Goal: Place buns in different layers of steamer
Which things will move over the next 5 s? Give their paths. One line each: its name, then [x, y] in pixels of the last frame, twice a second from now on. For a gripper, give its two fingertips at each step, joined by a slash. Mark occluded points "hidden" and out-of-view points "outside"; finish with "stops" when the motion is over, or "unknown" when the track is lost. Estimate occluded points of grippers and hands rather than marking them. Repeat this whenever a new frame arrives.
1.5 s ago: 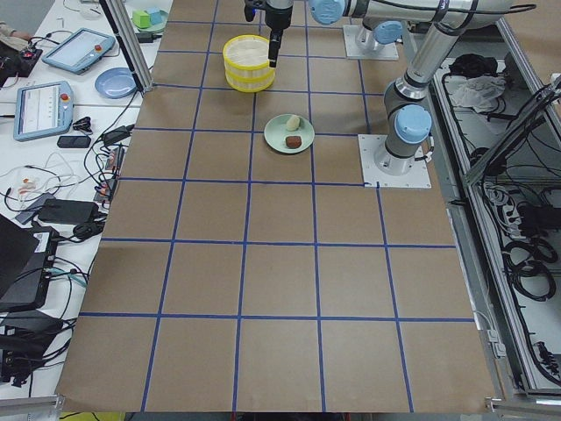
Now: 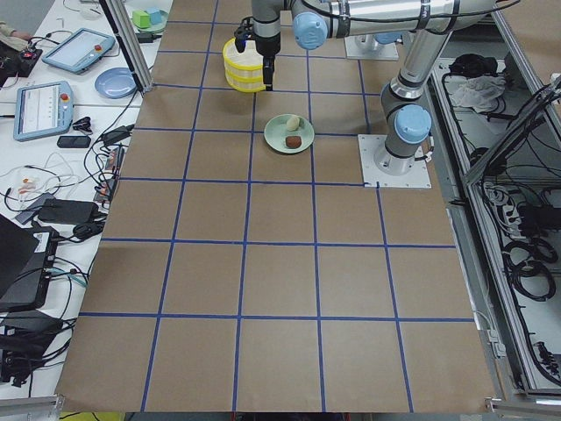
pale cream bun: [293, 123] [293, 123] [293, 123] [293, 123] [293, 123] [290, 122] [280, 118] [271, 116] [262, 113] [253, 111] [248, 99]
robot's left gripper: [270, 90]/[272, 73] [272, 110]/[274, 92] [279, 123]/[279, 105] [288, 129]/[287, 111] [292, 130]/[291, 117] [291, 126]/[290, 123] [278, 119]/[278, 117] [267, 115]/[267, 114] [263, 115]/[263, 114] [251, 113]/[251, 111] [245, 107]/[245, 106]
robot's right gripper: outside outside outside outside outside outside [272, 5]/outside [262, 33]/[263, 21] [256, 46]/[257, 39] [253, 40]/[254, 39] [257, 9]/[257, 8]

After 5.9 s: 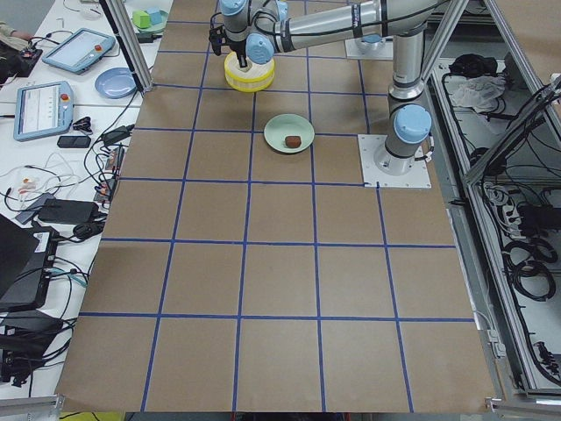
yellow steamer layer: hidden hidden hidden hidden hidden [264, 7] [258, 24] [252, 40] [248, 53] stops
robot's left gripper: [244, 66]/[244, 64] [246, 55]/[246, 54] [246, 61]/[245, 56] [244, 62]/[240, 42] [234, 72]/[230, 52] [236, 103]/[234, 85] [246, 129]/[245, 109] [265, 136]/[262, 117] [286, 139]/[281, 121] [295, 144]/[289, 127] [297, 147]/[291, 131]
robot's right gripper: outside outside outside outside outside outside [253, 21]/[253, 20] [253, 34]/[253, 33] [254, 41]/[254, 40] stops

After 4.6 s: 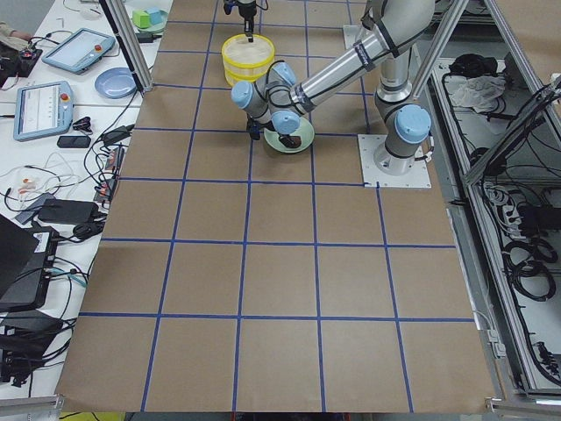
brown bun: [293, 141] [293, 141] [285, 133] [264, 108] [249, 80] [244, 49] hidden hidden hidden [238, 56] [238, 56]
robot's left gripper: [295, 145]/[290, 128] [297, 147]/[291, 131] [294, 142]/[293, 138] [267, 125]/[267, 122] [250, 79]/[249, 78] [248, 49]/[247, 47] [248, 49]/[245, 44] [248, 58]/[239, 41] [243, 69]/[237, 50] [241, 75]/[239, 58] [250, 70]/[250, 54]
robot's right gripper: [253, 42]/[253, 41] [254, 43]/[254, 42] [252, 35]/[253, 27] outside outside stops

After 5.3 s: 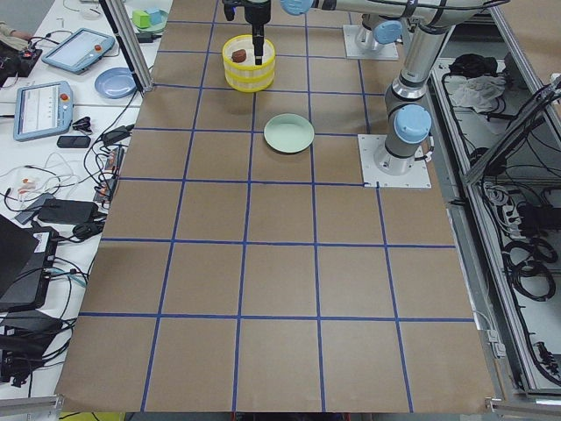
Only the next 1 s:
robot's left gripper: [260, 65]/[259, 49] [270, 57]/[269, 40] [274, 54]/[273, 37]

